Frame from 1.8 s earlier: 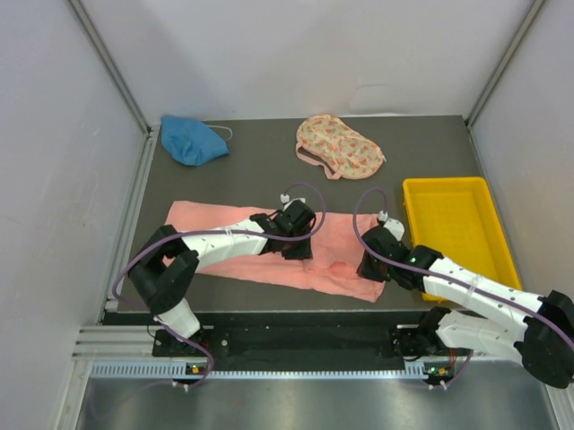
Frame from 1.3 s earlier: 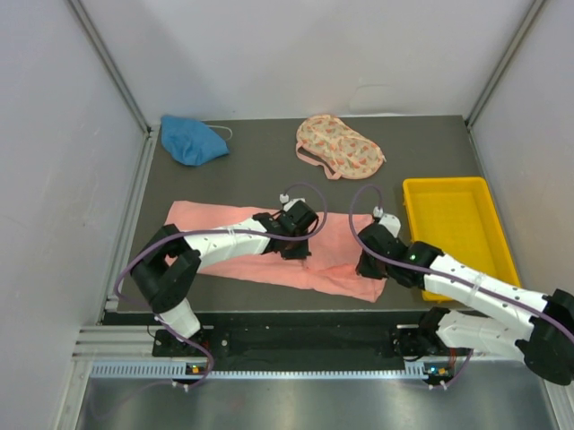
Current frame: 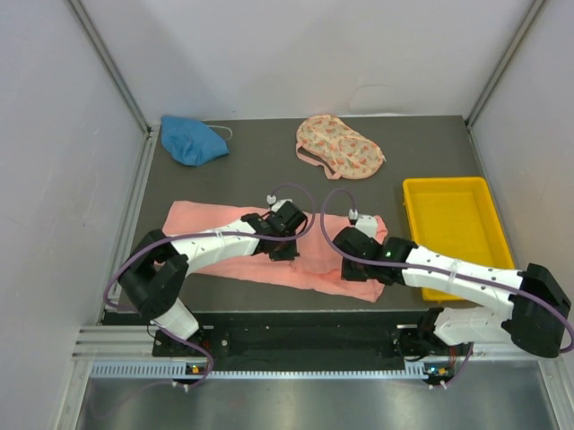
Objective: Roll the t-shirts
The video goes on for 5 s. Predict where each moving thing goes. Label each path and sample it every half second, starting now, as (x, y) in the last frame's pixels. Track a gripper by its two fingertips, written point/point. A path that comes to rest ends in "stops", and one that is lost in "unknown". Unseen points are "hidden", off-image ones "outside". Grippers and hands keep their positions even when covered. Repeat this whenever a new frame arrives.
pink t-shirt: (280, 248) (280, 248) (280, 248) (280, 248) (280, 248) (280, 248) (280, 248) (279, 243) (281, 236) (290, 228) (296, 222)
robot's left gripper: (292, 258)/(292, 258) (287, 253)/(298, 253) (310, 241)/(310, 241) (305, 257)/(305, 257) (280, 228)/(285, 227) (270, 235)/(275, 234) (266, 233)/(271, 232) (255, 232)/(260, 230) (246, 228)/(251, 225) (231, 223)/(235, 220) (196, 228)/(201, 221)
robot's right gripper: (344, 272)/(345, 272) (345, 272)/(357, 273) (342, 268)/(346, 268) (344, 278)/(353, 279) (365, 243)/(394, 256) (361, 249)/(387, 259) (367, 252)/(374, 254) (370, 233)/(371, 233) (381, 213)/(381, 213) (386, 184)/(387, 184) (380, 183)/(397, 182)

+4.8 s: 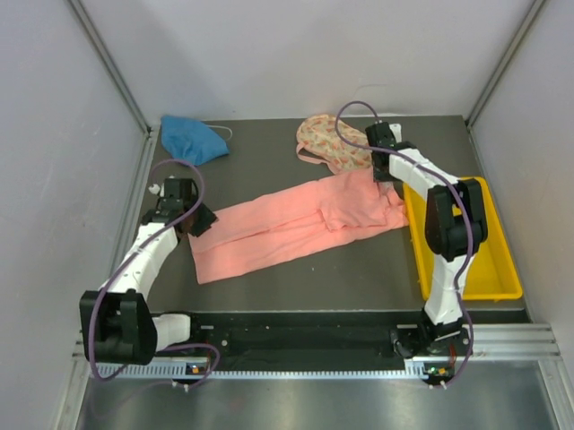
robot's left gripper: (210, 225)/(216, 220) (186, 233)/(193, 225) (171, 234)/(178, 223) (135, 235)/(143, 219) (148, 233)/(154, 219) (162, 236)/(169, 224) (187, 252)/(195, 241) (196, 242)/(196, 241) (185, 227)/(191, 220) (188, 251)/(192, 245) (197, 262)/(202, 256)
robot's right gripper: (386, 180)/(399, 179) (298, 211)/(311, 209) (219, 275)/(230, 269) (198, 278)/(208, 272) (200, 286)/(206, 282) (217, 285)/(217, 285) (227, 287)/(228, 287) (214, 280)/(221, 276) (234, 262)/(241, 258) (254, 243)/(262, 241) (269, 236)/(276, 234)

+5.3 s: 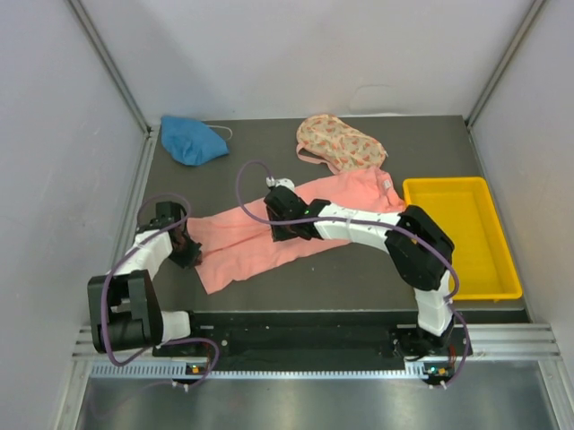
robot's left gripper: (199, 263)/(199, 262) (192, 250)/(192, 250) (191, 247)/(194, 243) (196, 246)/(196, 245) (192, 241)/(192, 241) (200, 262)/(200, 262) (181, 252)/(185, 245) (180, 244)/(186, 233) (181, 239)/(187, 228) (181, 239)/(187, 229) (186, 238)/(193, 229)
robot's right gripper: (273, 235)/(281, 233) (287, 242)/(294, 240) (287, 241)/(294, 240) (288, 241)/(295, 240) (288, 241)/(295, 239) (287, 238)/(294, 237) (242, 258)/(249, 255) (209, 283)/(218, 277) (203, 295)/(212, 287) (208, 288)/(210, 286) (218, 269)/(219, 269)

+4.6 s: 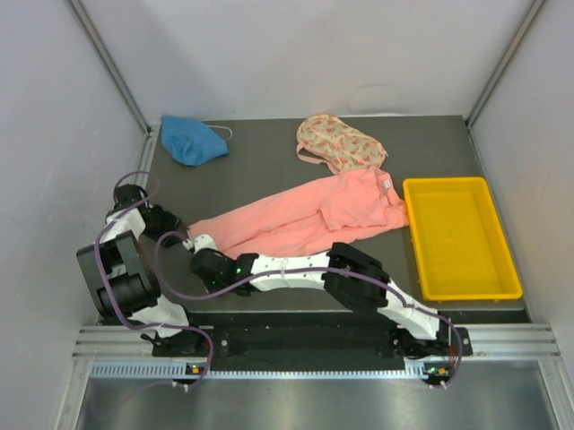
pink t-shirt: (292, 225) (294, 224) (295, 223) (292, 222) (292, 221) (298, 220) (303, 219) stops
robot's left gripper: (182, 239)/(188, 229) (185, 239)/(193, 230) (191, 234)/(193, 232) (178, 224)/(178, 224) (181, 218)/(181, 218) (202, 207)/(202, 207) (230, 205)/(230, 205) (228, 205)/(240, 199) (195, 206)/(202, 200) (200, 207)/(206, 202) (201, 208)/(208, 203)
robot's right gripper: (209, 287)/(211, 286) (216, 268)/(217, 268) (215, 269)/(216, 268) (214, 265)/(215, 264) (222, 267)/(223, 266) (232, 266)/(233, 265) (251, 268)/(252, 268) (256, 261)/(263, 260) (220, 277)/(225, 274) (232, 277)/(240, 272) (234, 271)/(245, 265)

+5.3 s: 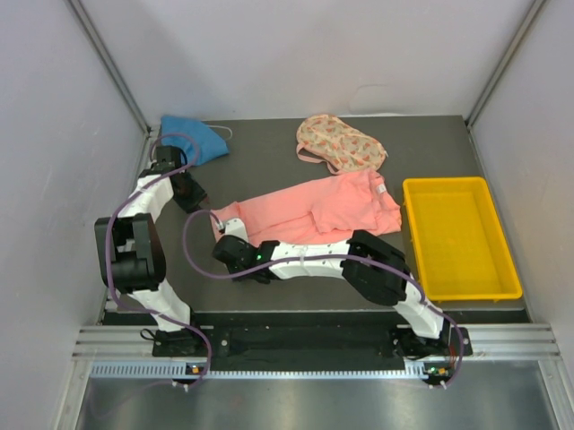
robot's left gripper: (201, 208)/(208, 203) (201, 208)/(207, 203) (205, 225)/(215, 216) (224, 254)/(230, 246) (223, 262)/(233, 248) (230, 270)/(238, 254) (229, 261)/(235, 251) (235, 246)/(238, 243) (237, 248)/(237, 248) (237, 242)/(238, 241) (235, 236)/(237, 236)
robot's right gripper: (232, 272)/(239, 269) (228, 270)/(229, 269) (237, 259)/(247, 255) (243, 255)/(259, 253) (240, 261)/(256, 260) (249, 262)/(254, 262) (242, 248)/(245, 247) (248, 252)/(252, 251) (255, 261)/(267, 257) (241, 266)/(256, 264) (235, 257)/(249, 258)

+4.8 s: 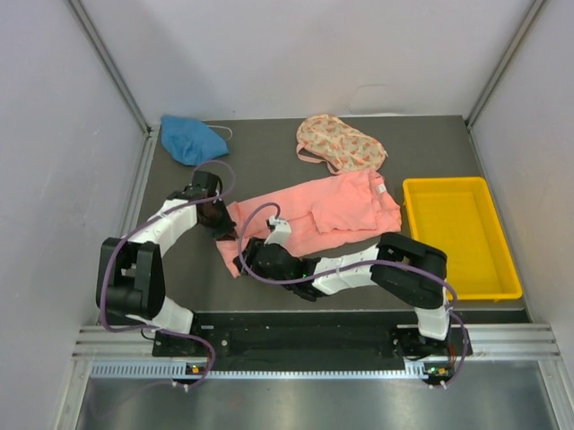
robot's left gripper: (236, 238)/(237, 237) (235, 235)/(236, 234) (233, 233)/(235, 232) (229, 233)/(230, 233) (227, 233)/(228, 232) (227, 234)/(229, 234) (227, 235)/(229, 234) (226, 231)/(229, 230) (236, 259)/(236, 258) (228, 242)/(231, 240) (231, 234)/(233, 233)
robot's right gripper: (235, 259)/(249, 259) (235, 257)/(249, 260) (234, 257)/(247, 259) (230, 262)/(243, 264) (226, 265)/(236, 265) (226, 275)/(228, 275) (229, 282)/(236, 280) (249, 255)/(256, 254) (243, 269)/(249, 268) (253, 276)/(258, 274) (235, 258)/(241, 256)

